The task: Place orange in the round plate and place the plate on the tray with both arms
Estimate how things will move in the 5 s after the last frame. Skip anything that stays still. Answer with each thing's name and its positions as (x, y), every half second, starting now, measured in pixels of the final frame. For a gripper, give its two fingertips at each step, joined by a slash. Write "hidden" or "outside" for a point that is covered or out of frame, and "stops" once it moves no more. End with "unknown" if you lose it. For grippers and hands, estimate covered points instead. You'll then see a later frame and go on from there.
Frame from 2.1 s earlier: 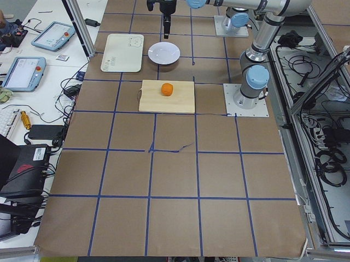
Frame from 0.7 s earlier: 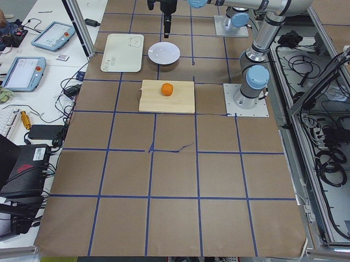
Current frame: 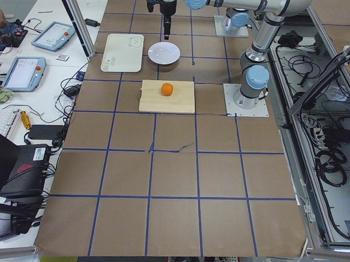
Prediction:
orange: (167, 90) (167, 90) (167, 90) (167, 90) (167, 90) (167, 90) (167, 90) (167, 90) (164, 72) (161, 51) (162, 50)
right gripper: (167, 40)/(167, 34) (167, 40)/(167, 35) (168, 44)/(168, 38) (170, 54)/(170, 48) (171, 64)/(171, 57) (170, 73)/(170, 67) (167, 83)/(168, 76) (165, 92)/(165, 85) (162, 76)/(163, 69) (160, 55)/(160, 49) (158, 50)/(158, 44)

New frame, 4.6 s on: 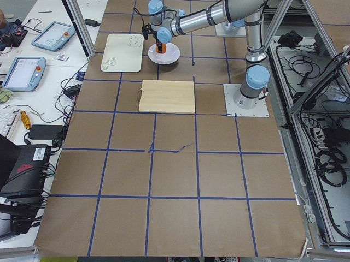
orange: (161, 48) (162, 51) (162, 52) (162, 52) (162, 52) (162, 52) (162, 52) (162, 52) (160, 51) (150, 47) (139, 42)
white round plate: (164, 53) (164, 53) (164, 53) (164, 53) (164, 53) (164, 53) (164, 53) (163, 53) (162, 52) (154, 47) (145, 41)
right gripper: (160, 52)/(160, 46) (158, 50)/(158, 44) (157, 44)/(157, 38) (158, 32)/(158, 27) (160, 33)/(160, 28) (160, 36)/(160, 31) (161, 39)/(161, 34) stops
left gripper: outside outside outside outside outside outside (162, 46)/(164, 46) (163, 46)/(164, 46) (164, 46)/(165, 46) (155, 42)/(156, 42) (147, 37)/(148, 37)

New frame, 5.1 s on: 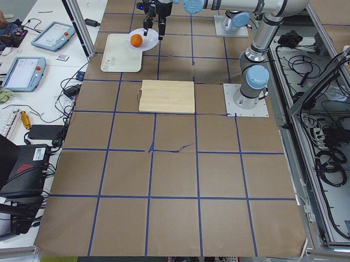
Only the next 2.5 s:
orange: (136, 40) (130, 44) (124, 48) (119, 51) stops
white round plate: (142, 40) (135, 43) (128, 46) (122, 49) stops
left gripper: (144, 35)/(146, 35) (138, 34)/(141, 35) (131, 33)/(136, 34) (125, 32)/(131, 33) outside outside

